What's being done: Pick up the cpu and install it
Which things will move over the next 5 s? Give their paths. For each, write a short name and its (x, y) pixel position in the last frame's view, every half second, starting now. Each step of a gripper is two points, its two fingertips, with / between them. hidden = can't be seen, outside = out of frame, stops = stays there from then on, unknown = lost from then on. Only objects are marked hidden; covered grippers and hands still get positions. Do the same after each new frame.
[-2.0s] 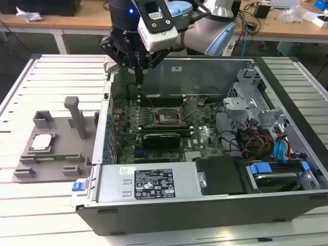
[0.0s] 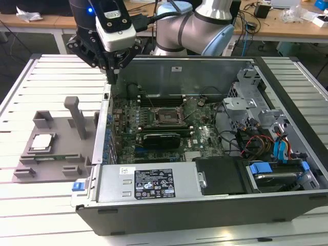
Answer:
gripper: (114, 84)/(114, 84) (108, 84)/(108, 84) (101, 84)/(101, 84) (95, 84)/(95, 84) (86, 84)/(86, 84) (78, 85)/(77, 84) (70, 85)/(69, 85) (60, 85)/(60, 85) (53, 85)/(53, 85) (46, 85)/(46, 85) (36, 85)/(35, 85)

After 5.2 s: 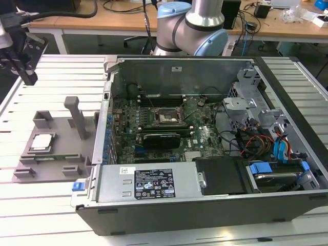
gripper: (33, 85)/(33, 85) (28, 87)/(27, 87) (24, 88)/(24, 88) (21, 90)/(21, 90) (22, 89)/(22, 89) (19, 89)/(18, 89) (12, 90)/(12, 90) (10, 90)/(10, 90) (10, 90)/(10, 90) stops

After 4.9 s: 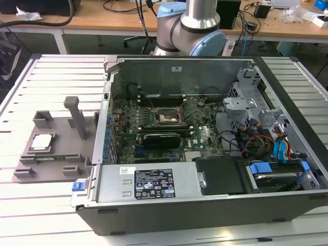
gripper: (11, 90)/(9, 90) (17, 90)/(2, 89) (25, 88)/outside (24, 89)/outside (25, 89)/outside (25, 90)/outside (23, 92)/outside (24, 94)/outside (25, 95)/outside stops

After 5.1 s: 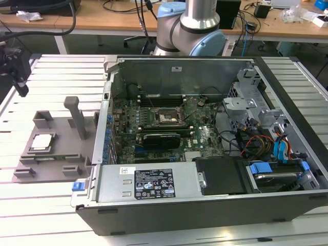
gripper: (26, 97)/outside (26, 97)/outside (26, 98)/outside (27, 99)/(0, 99) (27, 99)/(0, 100) (28, 101)/(1, 101) (29, 103)/(3, 103) (30, 104)/(4, 104) (30, 104)/(4, 105) stops

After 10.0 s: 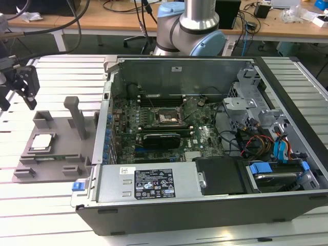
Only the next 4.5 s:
gripper: (34, 110)/(9, 110) (34, 110)/(9, 111) (34, 110)/(9, 111) (34, 110)/(9, 111) (35, 112)/(10, 113) (37, 114)/(13, 115) (38, 115)/(14, 116) (39, 116)/(14, 117) stops

